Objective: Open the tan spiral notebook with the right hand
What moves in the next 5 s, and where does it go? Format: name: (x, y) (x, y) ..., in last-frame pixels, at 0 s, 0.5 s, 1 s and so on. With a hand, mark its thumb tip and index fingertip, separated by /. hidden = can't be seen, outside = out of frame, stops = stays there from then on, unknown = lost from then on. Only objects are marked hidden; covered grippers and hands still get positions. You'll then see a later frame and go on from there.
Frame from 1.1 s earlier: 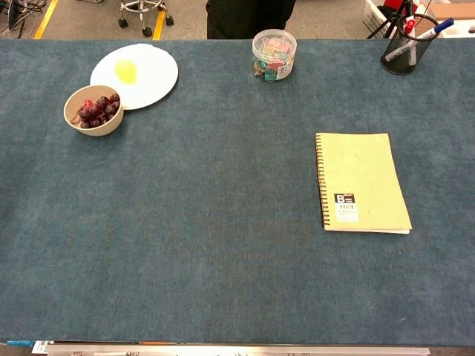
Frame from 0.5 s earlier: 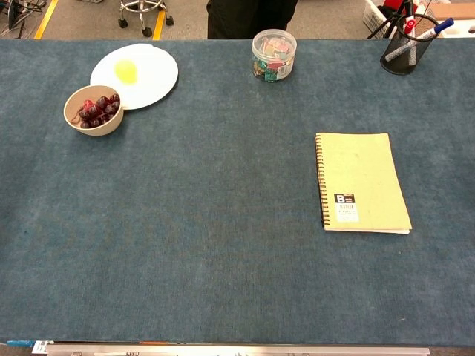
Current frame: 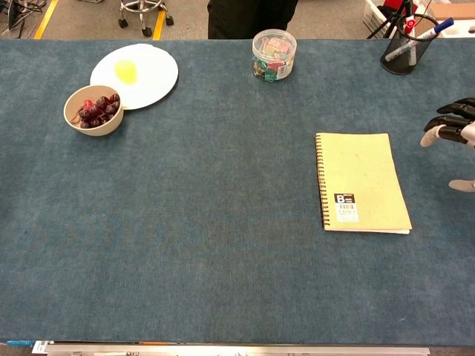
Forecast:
tan spiral notebook: (361, 183) (361, 183) (361, 183) (350, 180) (331, 178) (317, 178) (338, 172) (355, 171) (339, 175) (319, 180) (319, 180)
white and black robot hand: (450, 184)/(423, 143) (419, 191)/(392, 155) (402, 185)/(376, 151) (390, 178)/(364, 154) (370, 171)/(347, 149) (354, 156)/(344, 152) (371, 146)/(363, 142) (356, 134)/(349, 134) (294, 137)/(277, 134) (268, 148)/(232, 128) (318, 124)/(285, 96)

